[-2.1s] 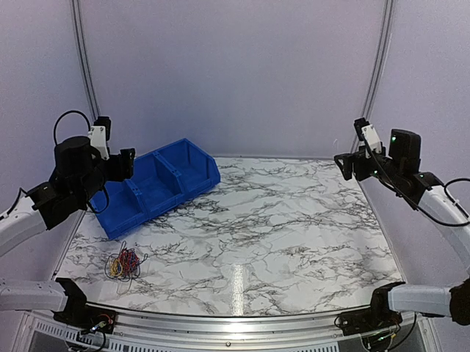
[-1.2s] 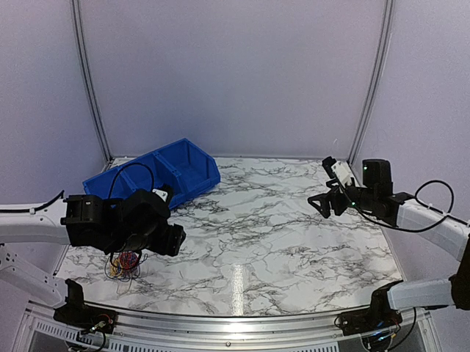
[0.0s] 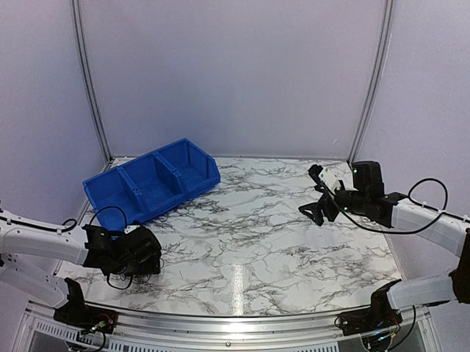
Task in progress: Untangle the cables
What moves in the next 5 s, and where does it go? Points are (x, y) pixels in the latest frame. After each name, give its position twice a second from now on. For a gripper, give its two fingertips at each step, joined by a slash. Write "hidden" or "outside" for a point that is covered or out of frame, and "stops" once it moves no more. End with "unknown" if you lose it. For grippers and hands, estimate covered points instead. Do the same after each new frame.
tangled multicolored cable bundle: (138, 267) (177, 271) (199, 274) (199, 274) (199, 274) (199, 274) (202, 272) (206, 269) (212, 265) (217, 262) (216, 262)
long red cable: hidden hidden (201, 271) (201, 271) (201, 271) (201, 270) (205, 268) (210, 260) (213, 248) (215, 235) (213, 218)
robot's left gripper: (132, 262)/(158, 261) (193, 255)/(217, 260) (184, 233)/(209, 241) (165, 251)/(187, 256) (167, 251)/(188, 254) (171, 250)/(192, 252) (190, 259)/(211, 263) (202, 259)/(213, 258) (204, 257)/(212, 256) (208, 258)/(213, 257) (211, 257)/(214, 257)
robot's right gripper: (299, 209)/(314, 189) (299, 209)/(314, 188) (279, 225)/(282, 210) (236, 259)/(232, 241) (222, 264)/(219, 253) (216, 258)/(216, 258) (216, 254)/(216, 254) (218, 232)/(218, 231) (212, 200)/(212, 200) (211, 176)/(211, 176) (215, 145)/(215, 145)

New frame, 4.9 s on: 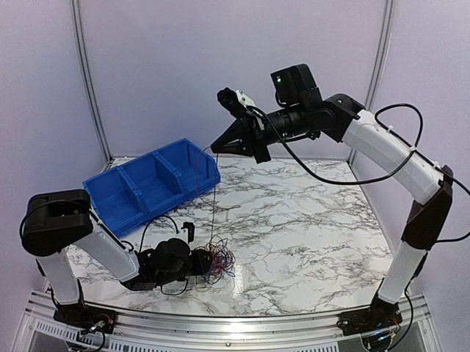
tangled multicolored cable bundle: (217, 262) (214, 263) (212, 264) (212, 264) (212, 264) (211, 263) (207, 260) (212, 243) (223, 222) (236, 218) (247, 217)
long red cable: (212, 216) (217, 226) (220, 235) (212, 235) (205, 234) (187, 228) (173, 214) (161, 166) (157, 127) (155, 115) (140, 100)
yellow cable: hidden hidden (193, 258) (193, 258) (193, 258) (191, 258) (188, 256) (195, 236) (204, 215) stops
robot's left gripper: (210, 257)/(214, 257) (198, 258)/(210, 257) (171, 216)/(185, 222) (189, 209)/(203, 218) (183, 206)/(183, 206) (151, 203)/(151, 203) (139, 195)/(139, 195) (98, 104)/(98, 104) (111, 43)/(111, 43) (68, 20)/(69, 20) (47, 1)/(47, 1)
robot's right gripper: (214, 148)/(214, 148) (223, 154)/(223, 154) (222, 194)/(222, 194) (211, 208)/(211, 208) (216, 235)/(214, 215) (213, 264)/(211, 243) (206, 254)/(207, 251) (224, 244)/(224, 243) (217, 221)/(217, 220) (250, 229)/(253, 225) (257, 223)/(257, 223)

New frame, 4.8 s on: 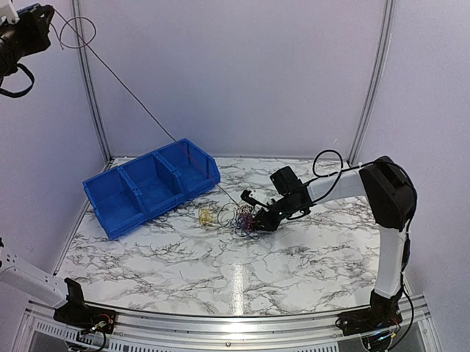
tangled multicolored cable bundle: (245, 219) (252, 213) (257, 213) stops
long red cable: (138, 102) (143, 96) (148, 129) (184, 189) (186, 214) (187, 227) (189, 243) (188, 245) (186, 250) (184, 255) (184, 257)
robot's left gripper: (52, 10)/(52, 10) outside (28, 13)/(28, 13) (158, 150)/(158, 150) (155, 210)/(155, 210) (152, 217)/(152, 217) (145, 221)/(158, 226) (151, 212)/(170, 213) (166, 214)/(182, 212) (170, 209)/(182, 202) (185, 216)/(190, 212)
robot's right gripper: (253, 227)/(255, 224) (261, 217)/(263, 215) (276, 213)/(278, 211) (278, 204)/(285, 196) (252, 211)/(256, 200) (219, 215)/(223, 207) (219, 208)/(219, 208) (197, 199)/(197, 199) (193, 211)/(193, 211) (194, 220)/(194, 220) (193, 223)/(193, 223)

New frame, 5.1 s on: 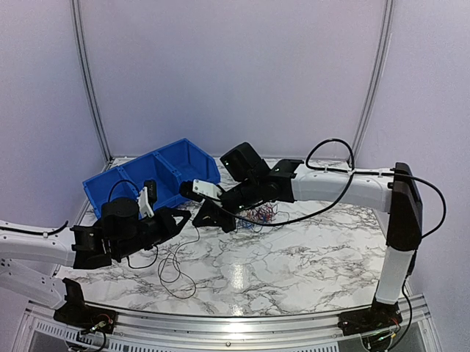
tangled multicolored cable bundle: (258, 215) (258, 216) (251, 219) stops
long red cable: (184, 257) (183, 244) (152, 196) (107, 128) (124, 132) (106, 133) (96, 151) (108, 187) (114, 206) stops
robot's left gripper: (188, 215)/(189, 214) (174, 202)/(174, 202) (124, 135)/(124, 135) (82, 15)/(82, 15) (107, 30)/(107, 30) (82, 37)/(83, 37) (82, 67)/(82, 67) (94, 135)/(94, 135) (106, 179)/(107, 179) (110, 190)/(111, 190) (87, 142)/(88, 142)
robot's right gripper: (194, 225)/(194, 225) (232, 215)/(237, 199) (241, 219)/(242, 216) (237, 223)/(241, 215) (243, 194)/(250, 177) (257, 208)/(263, 189) (257, 213)/(263, 193) (256, 219)/(261, 201) (255, 224)/(260, 207) stops

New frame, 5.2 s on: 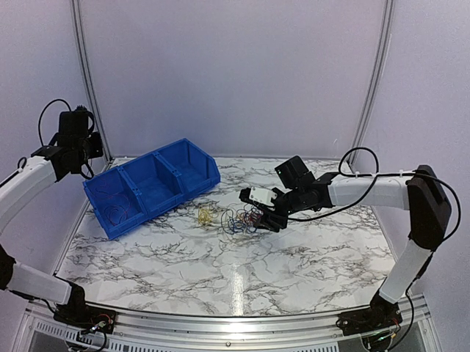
yellow cable: (205, 216) (205, 216) (205, 216) (205, 216) (205, 216) (205, 216) (205, 212) (205, 199) (213, 205) (216, 209) (217, 209)
robot's left gripper: (89, 143)/(89, 143) (106, 173)/(106, 173) (109, 187)/(117, 187) (133, 163)/(145, 163) (194, 196)/(201, 198) (198, 201)/(207, 205) (200, 207)/(200, 207) (198, 188)/(198, 188) (210, 197)/(210, 197) stops
robot's right gripper: (255, 226)/(259, 209) (255, 230)/(259, 213) (255, 231)/(259, 214) (255, 227)/(259, 211) (256, 218)/(261, 201) (256, 219)/(260, 202) (256, 219)/(260, 203) (241, 197)/(246, 182) (216, 207)/(220, 196) (218, 202)/(221, 192) (219, 195)/(221, 190)

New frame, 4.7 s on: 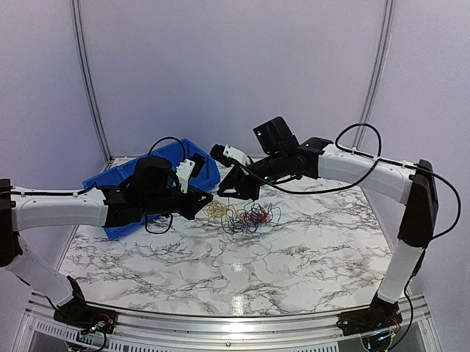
yellow cable: (217, 209) (218, 209) (222, 217) (233, 208) (234, 161) (226, 192) (228, 185) (213, 169) (153, 171) (157, 150) (152, 105)
robot's left gripper: (212, 199)/(212, 199) (212, 199)/(212, 199) (219, 201)/(224, 202) (221, 209)/(222, 209) (206, 218)/(206, 218) (181, 200)/(181, 200) (153, 204)/(153, 204) (138, 168)/(138, 168) (138, 110)/(138, 110) (147, 82)/(147, 82) (133, 64)/(133, 64)
robot's right gripper: (219, 194)/(221, 188) (221, 193)/(221, 191) (222, 194)/(222, 194) (237, 154)/(238, 153) (273, 103)/(273, 103) (281, 156)/(281, 156) (308, 157)/(308, 157) (303, 169)/(303, 169) (296, 185)/(299, 183) (296, 191)/(299, 188) (296, 191)/(299, 188)

